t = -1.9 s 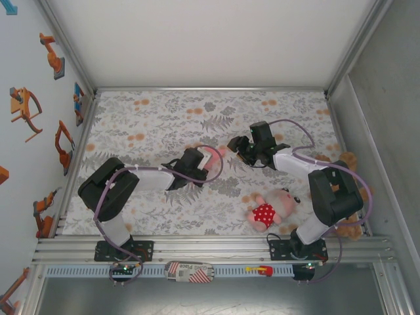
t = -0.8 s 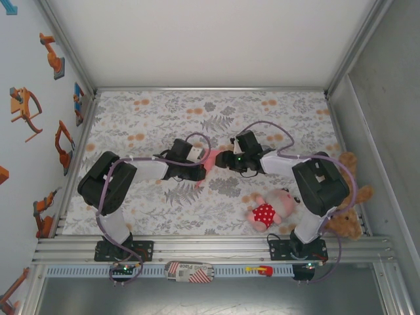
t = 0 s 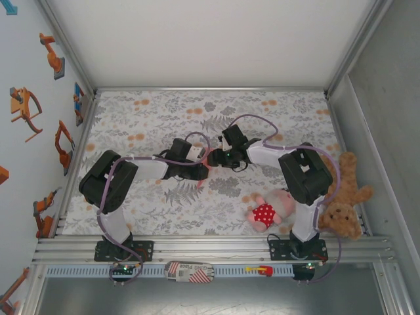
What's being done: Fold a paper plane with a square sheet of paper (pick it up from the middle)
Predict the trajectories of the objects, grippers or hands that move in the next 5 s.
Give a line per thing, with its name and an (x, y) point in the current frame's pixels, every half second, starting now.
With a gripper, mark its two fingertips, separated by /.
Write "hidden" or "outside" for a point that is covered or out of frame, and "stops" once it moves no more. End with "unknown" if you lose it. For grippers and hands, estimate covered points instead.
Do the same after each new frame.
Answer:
robot's left gripper: (206, 174)/(208, 175) (206, 174)/(207, 174) (206, 174)/(207, 174) (206, 174)/(208, 174) (205, 174)/(207, 174) (202, 175)/(206, 175) (201, 177)/(204, 178) (200, 180)/(203, 180) stops

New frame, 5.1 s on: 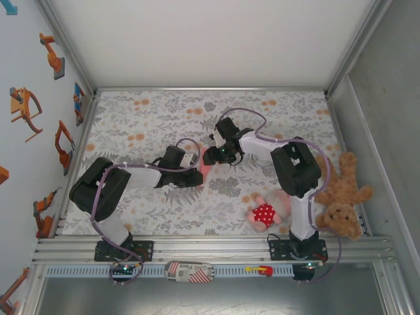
robot's left gripper: (202, 182)/(204, 181) (202, 182)/(203, 182) (203, 181)/(203, 181) (203, 181)/(203, 181) (203, 182)/(203, 181) (202, 182)/(203, 181) (203, 182)/(204, 181) (200, 182)/(203, 182) (202, 171)/(204, 171) (205, 176)/(205, 176) (205, 177)/(206, 177)
robot's right gripper: (206, 163)/(217, 162) (206, 163)/(217, 162) (208, 161)/(220, 161) (207, 159)/(209, 159) (203, 166)/(204, 166) stops

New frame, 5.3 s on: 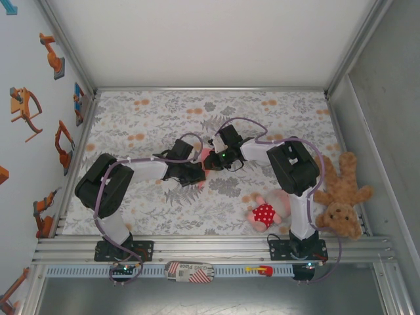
robot's left gripper: (205, 180)/(205, 179) (205, 181)/(206, 181) (205, 183)/(205, 182) (199, 195)/(199, 195) (202, 177)/(202, 177) (202, 180)/(202, 180) (202, 181)/(202, 180) (201, 181)/(201, 181) (207, 167)/(207, 167) (205, 171)/(206, 170) (205, 171)/(205, 171)
robot's right gripper: (204, 168)/(205, 168) (204, 168)/(205, 168) (204, 168)/(205, 168) (204, 168)/(205, 168) (204, 168)/(205, 168) (205, 164)/(205, 164) (209, 158)/(210, 158) (210, 160)/(211, 160) (210, 160)/(211, 160) (211, 155)/(211, 155) (210, 165)/(210, 165)

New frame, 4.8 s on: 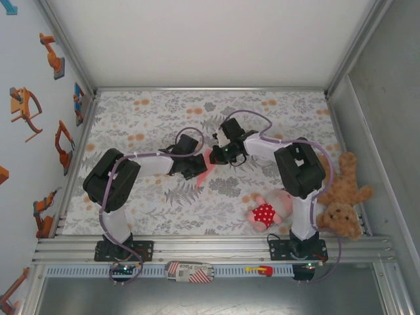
pink paper plane: (208, 163) (208, 163) (209, 163) (207, 166) (205, 167) (204, 167) (204, 168) (204, 169) (200, 164) (194, 158) (193, 160)
robot's left gripper: (205, 171)/(206, 171) (204, 171)/(205, 171) (204, 171)/(205, 171) (203, 172)/(204, 172) (173, 156)/(186, 150) (137, 170)/(157, 161) (142, 173)/(162, 165) (141, 172)/(161, 164) (142, 171)/(161, 161) (139, 169)/(155, 155) (144, 168)/(159, 154)
robot's right gripper: (210, 162)/(210, 162) (213, 162)/(213, 162) (223, 149)/(223, 149) (231, 141)/(231, 141) (217, 149)/(225, 151) (203, 158)/(217, 161) (207, 163)/(217, 167) (210, 164)/(215, 167) (212, 165)/(212, 165) (185, 144)/(185, 144) (187, 156)/(187, 156)

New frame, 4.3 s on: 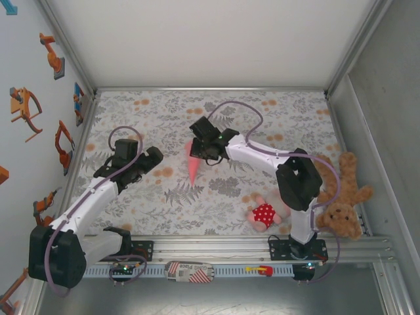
robot's left gripper: (141, 168)/(158, 156) (139, 167)/(155, 153) (154, 168)/(168, 157) (173, 168)/(181, 161) (181, 165)/(185, 162) (181, 163)/(182, 162) (180, 161)/(180, 161) (180, 163)/(181, 163) stops
robot's right gripper: (198, 152)/(198, 152) (185, 152)/(185, 152) (192, 158)/(192, 158) (197, 159)/(197, 159) (199, 160)/(199, 160) (202, 158)/(202, 158) (206, 158)/(206, 159) (207, 157)/(213, 159) (193, 167)/(203, 165) (188, 175)/(200, 172) (189, 176)/(199, 173)

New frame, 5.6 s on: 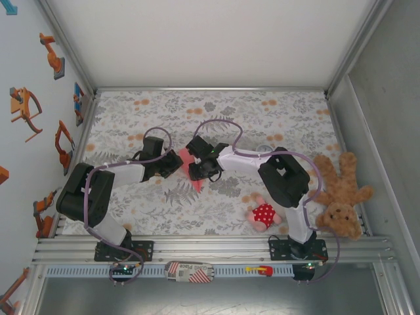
pink paper plane: (193, 165) (198, 156) (218, 127) (220, 127) stops
robot's left gripper: (182, 163)/(183, 163) (168, 163)/(177, 156) (153, 170)/(169, 158) (153, 166)/(170, 154) (152, 167)/(169, 155) (152, 167)/(169, 155) (145, 152)/(164, 141) (112, 146)/(133, 134) (102, 159)/(125, 151) (118, 152)/(140, 151) (118, 147)/(140, 146)
robot's right gripper: (193, 176)/(199, 174) (199, 166)/(199, 166) (217, 136)/(218, 136) (220, 136)/(223, 136) (220, 137)/(225, 136) (220, 135)/(226, 135) (218, 126)/(228, 126) (265, 116)/(290, 120) (294, 147)/(318, 153) (289, 147)/(312, 152) (287, 146)/(309, 150)

